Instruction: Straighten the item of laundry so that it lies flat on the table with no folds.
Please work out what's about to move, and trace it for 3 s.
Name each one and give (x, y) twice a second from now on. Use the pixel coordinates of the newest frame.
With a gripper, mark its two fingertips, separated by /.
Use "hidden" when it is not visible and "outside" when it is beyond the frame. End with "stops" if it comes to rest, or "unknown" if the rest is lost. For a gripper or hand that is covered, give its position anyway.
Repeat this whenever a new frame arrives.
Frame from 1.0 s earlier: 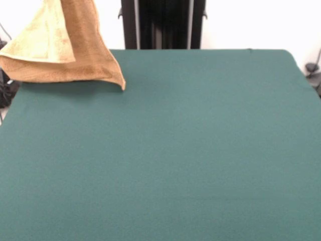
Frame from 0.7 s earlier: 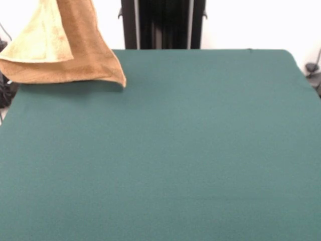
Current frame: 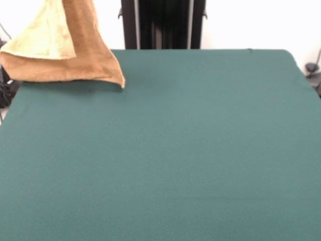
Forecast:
orange towel: (67, 40) (92, 33) (152, 24) (169, 22) (157, 49) (158, 65) (158, 67)
gripper: outside outside outside outside outside (125, 39)/(125, 39) (121, 48)/(121, 48)

